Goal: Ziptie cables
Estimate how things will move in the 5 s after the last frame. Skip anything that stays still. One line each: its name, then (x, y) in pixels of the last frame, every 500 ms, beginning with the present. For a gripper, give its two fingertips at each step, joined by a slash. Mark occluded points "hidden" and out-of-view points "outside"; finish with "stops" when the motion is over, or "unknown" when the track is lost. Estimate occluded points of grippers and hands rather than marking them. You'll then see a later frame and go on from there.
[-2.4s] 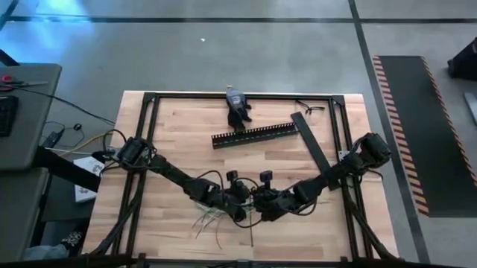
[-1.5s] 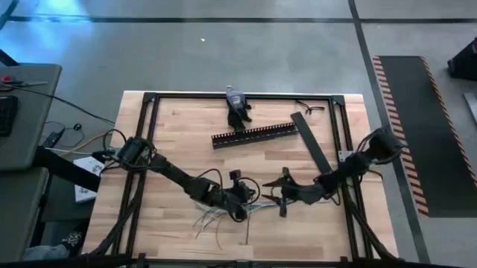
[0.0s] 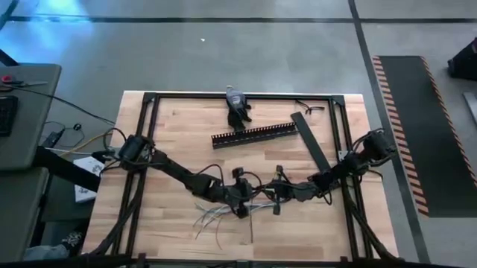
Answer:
black zip tie: (251, 215) (247, 211) (247, 210) (248, 206) (248, 206) (248, 208) (249, 208) (249, 208) (250, 208) (244, 204) (240, 202)
left gripper: (252, 203)/(251, 206) (245, 208)/(240, 216) (241, 214)/(238, 220) (243, 212)/(248, 221) (244, 211)/(250, 217) (243, 215)/(250, 221) (245, 216)/(250, 221) (248, 216)/(252, 219) (250, 213)/(253, 215) (249, 209)/(251, 211) (247, 207)/(249, 208)
right gripper: (252, 188)/(252, 194) (253, 183)/(254, 184) (249, 178)/(250, 180) (249, 174)/(250, 176) (249, 175)/(250, 177) (249, 178)/(250, 179) (248, 179)/(249, 180) (248, 179)/(248, 180) (247, 179)/(248, 180) (246, 182)/(247, 184) (244, 184)/(245, 186)

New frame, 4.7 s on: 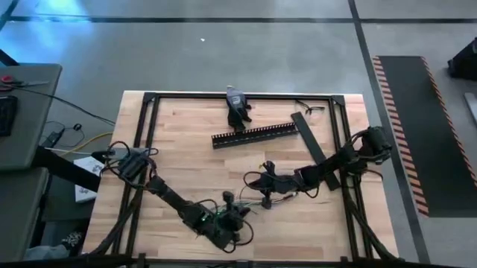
left gripper: (248, 208)/(250, 209) (246, 206)/(247, 208) (243, 205)/(245, 207) (240, 203)/(242, 204) (238, 203)/(239, 205) (239, 204)/(240, 206) (242, 204)/(243, 205) (242, 205)/(244, 207) (241, 209)/(243, 211) stops
right gripper: (245, 184)/(246, 185) (243, 185)/(244, 186) (240, 185)/(241, 187) (238, 188)/(239, 190) (235, 187)/(236, 188) (234, 185)/(235, 186) (234, 187)/(235, 188) (235, 189)/(235, 190) (235, 187)/(236, 189) (234, 185)/(235, 189) (233, 183)/(234, 189)

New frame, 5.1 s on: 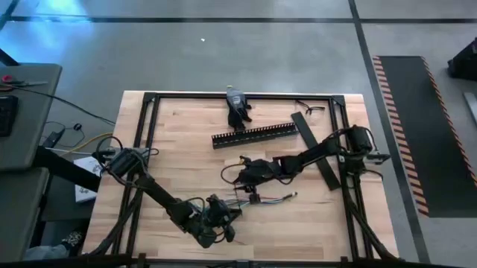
right gripper: (233, 183)/(234, 189) (235, 181)/(237, 187) (235, 182)/(237, 187) (235, 184)/(236, 187) (234, 184)/(235, 187) (233, 181)/(235, 187) (233, 173)/(234, 183) (228, 171)/(229, 182) (227, 176)/(229, 185) (227, 180)/(230, 188) (234, 181)/(237, 186)

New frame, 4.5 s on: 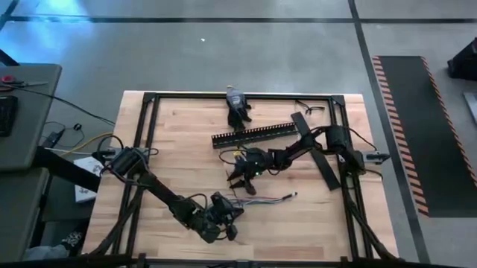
black zip tie: (236, 193) (241, 194) (247, 197) (246, 198) (246, 198) (246, 198) (246, 198) (246, 198) stops
left gripper: (243, 209)/(244, 211) (244, 209)/(245, 211) (245, 209)/(247, 211) (247, 208)/(248, 209) (247, 212)/(248, 214) (249, 213)/(250, 215) stops
right gripper: (227, 180)/(230, 188) (234, 181)/(237, 186) (243, 183)/(244, 185) (241, 185)/(241, 187) (244, 189)/(244, 191) (244, 189)/(244, 190) (243, 189)/(244, 190) (243, 188)/(244, 190) (244, 189)/(244, 191) stops

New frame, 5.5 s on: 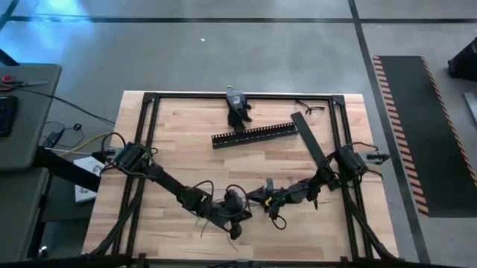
left gripper: (251, 214)/(253, 216) (251, 214)/(253, 216) (252, 214)/(253, 215) (253, 214)/(254, 216) (253, 214)/(254, 216) (253, 217)/(255, 218) (252, 217)/(254, 218) (251, 215)/(253, 217) (250, 214)/(251, 217) (249, 211)/(251, 217) (238, 214)/(238, 224)

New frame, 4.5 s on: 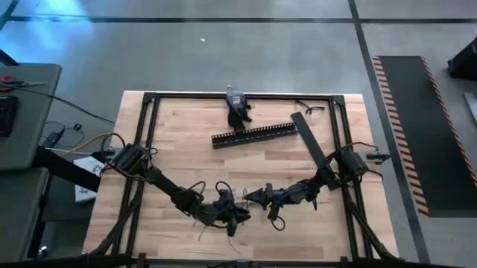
black zip tie: (244, 203) (242, 207) (241, 210) (242, 210) (243, 211) stops
left gripper: (249, 211)/(251, 217) (238, 214)/(238, 224) (235, 213)/(237, 224) (238, 213)/(245, 220) (239, 214)/(248, 220) (238, 215)/(247, 221) (242, 216)/(249, 221) (245, 217)/(251, 221) stops

